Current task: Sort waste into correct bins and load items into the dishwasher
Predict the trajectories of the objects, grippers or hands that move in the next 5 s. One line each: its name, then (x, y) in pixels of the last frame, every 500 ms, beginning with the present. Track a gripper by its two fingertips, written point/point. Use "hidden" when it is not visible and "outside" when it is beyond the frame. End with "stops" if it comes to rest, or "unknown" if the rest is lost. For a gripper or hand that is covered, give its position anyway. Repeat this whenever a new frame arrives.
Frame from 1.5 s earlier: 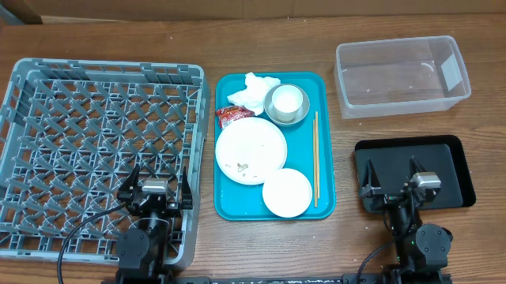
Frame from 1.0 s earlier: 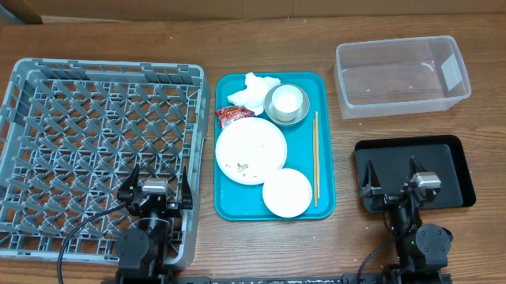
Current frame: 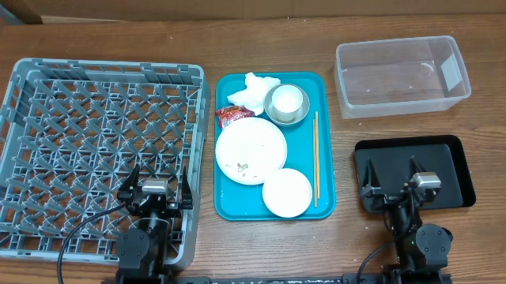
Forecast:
robot's left gripper: (139, 166)/(183, 168) (139, 166)/(183, 168) (139, 166)/(183, 168) (139, 166)/(183, 168) (145, 163)/(188, 167) (130, 154)/(179, 158) (108, 158)/(161, 153) (87, 173)/(135, 155) (94, 176)/(140, 160) (100, 180)/(145, 166) (100, 180)/(144, 166)
robot's right gripper: (370, 160)/(411, 158) (370, 160)/(411, 158) (370, 160)/(411, 158) (370, 160)/(411, 158) (370, 160)/(411, 158) (370, 160)/(411, 158) (370, 160)/(411, 158) (372, 159)/(414, 159) (392, 152)/(441, 148) (423, 147)/(487, 136) (340, 31)/(377, 9)

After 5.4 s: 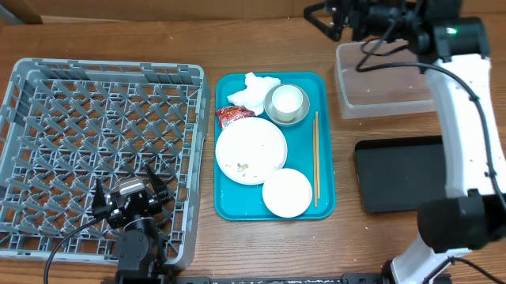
large white napkin: (254, 94) (254, 94) (254, 94) (253, 93) (247, 89) (240, 85) (226, 65) (304, 12) (399, 62) (395, 74) (392, 84)
robot's right gripper: (302, 16)/(323, 9) (216, 66)/(253, 46) (230, 94)/(250, 79) (245, 125)/(260, 103) (252, 115)/(259, 103) (256, 105)/(257, 104) (249, 54)/(249, 54) (350, 19)/(350, 19) (385, 33)/(417, 48) (311, 22)/(346, 30) (240, 57)/(270, 50)

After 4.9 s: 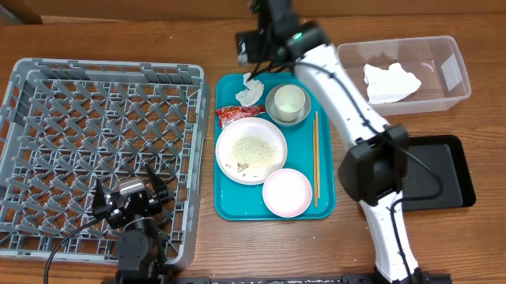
small crumpled white tissue: (251, 90) (251, 90) (251, 90) hidden hidden (234, 62) (290, 49) (378, 56) (397, 75) stops
robot's right gripper: (241, 49)/(273, 43) (247, 71)/(270, 66) (237, 89)/(263, 81) (225, 82)/(247, 75) (241, 91)/(253, 87) (248, 71)/(248, 71) (304, 22)/(304, 22) (403, 33)/(403, 33) (371, 35)/(406, 54) (260, 60)/(294, 56) (226, 117)/(246, 89)

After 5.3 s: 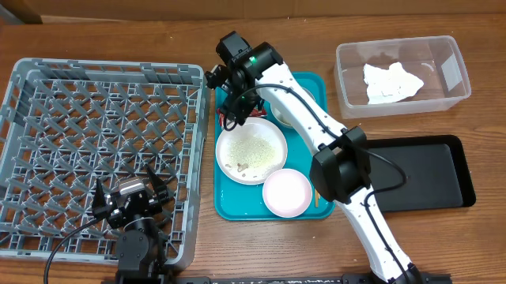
red snack wrapper: (240, 115) (240, 110) (240, 104) (249, 79) (347, 45) (392, 64) (387, 74) stops
robot's right gripper: (231, 119)/(244, 97) (230, 119)/(239, 102) (235, 110)/(235, 110) (244, 60)/(244, 60) (395, 39)/(395, 39) (407, 29)/(426, 59) (345, 25)/(367, 48) (265, 61)/(298, 62) (319, 24)/(357, 38) (405, 3)/(439, 31) (406, 3)/(440, 31)

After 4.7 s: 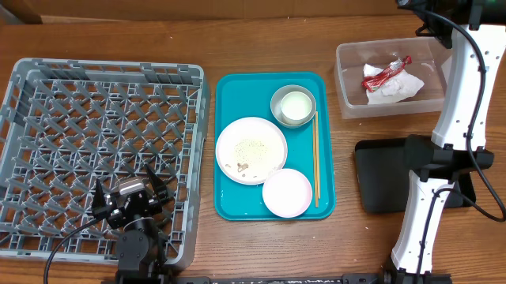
grey dishwasher rack: (99, 161) (99, 161) (99, 161) (99, 161) (99, 161) (99, 161) (99, 161) (99, 162) (99, 161) (98, 144) (97, 129)
robot's left gripper: (100, 180)/(144, 166) (98, 181)/(142, 167) (116, 155)/(168, 155) (136, 87)/(184, 95) (180, 89)/(219, 92) (198, 111)/(211, 111) (190, 124)/(208, 124) (198, 118)/(201, 118) (193, 103)/(195, 103) (195, 94)/(197, 94) (198, 86)/(200, 86)

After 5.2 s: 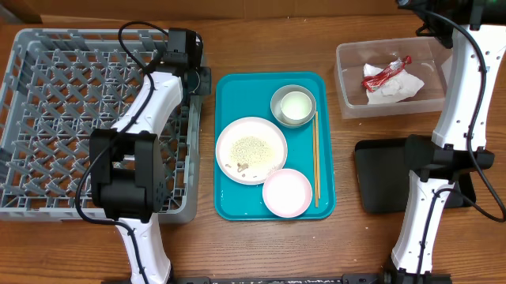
white cup: (296, 106) (296, 106) (296, 106) (296, 106) (296, 106) (296, 106) hidden hidden hidden (149, 55) (138, 67)
robot's left gripper: (197, 82)/(199, 82) (188, 83)/(205, 83) (167, 55)/(201, 54) (262, 72)/(280, 78) (300, 99)/(317, 114) (298, 112)/(312, 127) (303, 116)/(308, 121) (307, 103)/(307, 103) (221, 42)/(221, 42) (138, 42)/(138, 42) (112, 70)/(112, 69)

